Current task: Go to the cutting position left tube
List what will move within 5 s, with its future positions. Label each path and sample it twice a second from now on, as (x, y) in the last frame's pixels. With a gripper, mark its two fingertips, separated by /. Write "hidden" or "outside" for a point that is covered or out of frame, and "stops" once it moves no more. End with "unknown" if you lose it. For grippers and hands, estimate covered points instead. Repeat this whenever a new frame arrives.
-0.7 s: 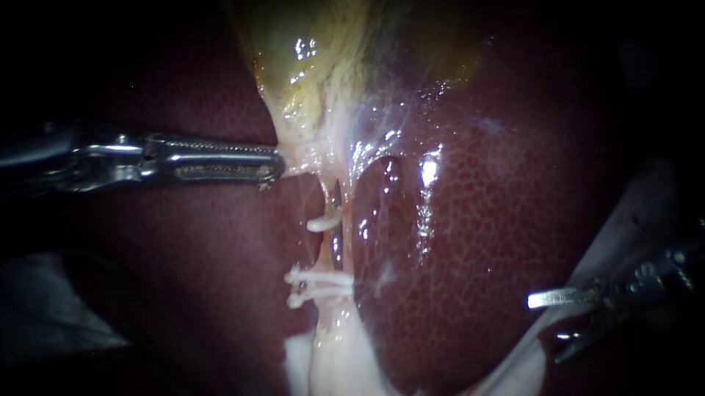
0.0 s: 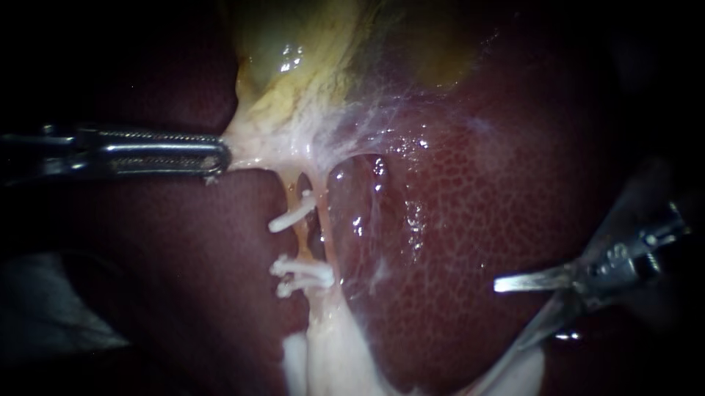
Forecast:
yellowish tissue tube: (302, 233) (303, 235) (303, 236) (304, 237) (304, 238) (303, 239) (303, 240) (301, 243) (292, 245) (282, 243) (277, 243)
white surgical clip: (293, 213) (296, 214) (297, 215) (298, 216) (298, 217) (297, 217) (297, 218) (295, 224) (286, 230) (275, 226) (270, 226)
pair of white surgical clips: (303, 275) (304, 276) (304, 276) (305, 276) (305, 276) (305, 277) (305, 278) (303, 283) (297, 290) (289, 288) (284, 289)
left gripper: (230, 151)/(228, 162) (234, 153)/(232, 164) (236, 156)/(234, 167) (239, 159)/(237, 170) (241, 161)/(238, 172) (242, 163)/(240, 174) (244, 165)/(242, 176) (249, 167)/(247, 178) (254, 167)/(252, 178) stops
right gripper: (495, 285)/(514, 349) (390, 257)/(399, 324) (348, 243)/(353, 306) (323, 231)/(324, 290) (307, 226)/(306, 282) (305, 229)/(304, 284) (308, 229)/(298, 281) (289, 234)/(278, 286) (254, 240)/(258, 293) (235, 237)/(241, 290) (225, 239)/(232, 292)

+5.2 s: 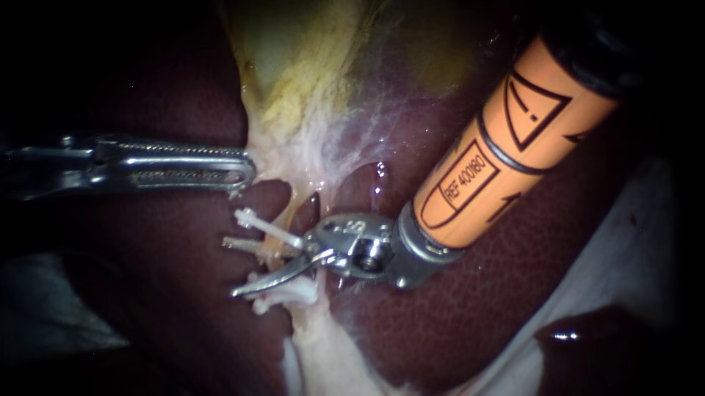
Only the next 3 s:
yellowish tissue tube: (277, 244) (279, 239) (284, 242) (293, 241) (291, 240) (286, 238) (276, 237)
white surgical clip: (270, 228) (272, 220) (277, 228) (284, 228) (284, 226) (279, 223) (270, 221)
pair of white surgical clips: (283, 290) (286, 283) (292, 289) (298, 287) (297, 286) (294, 285) (287, 282)
left gripper: (257, 165)/(254, 176) (253, 162)/(251, 173) (249, 161)/(247, 172) stops
right gripper: (222, 242)/(231, 295) (228, 231)/(238, 280) (233, 247)/(256, 300) (243, 245)/(264, 301) (242, 239)/(259, 296) (237, 234)/(250, 290) (227, 230)/(235, 285)

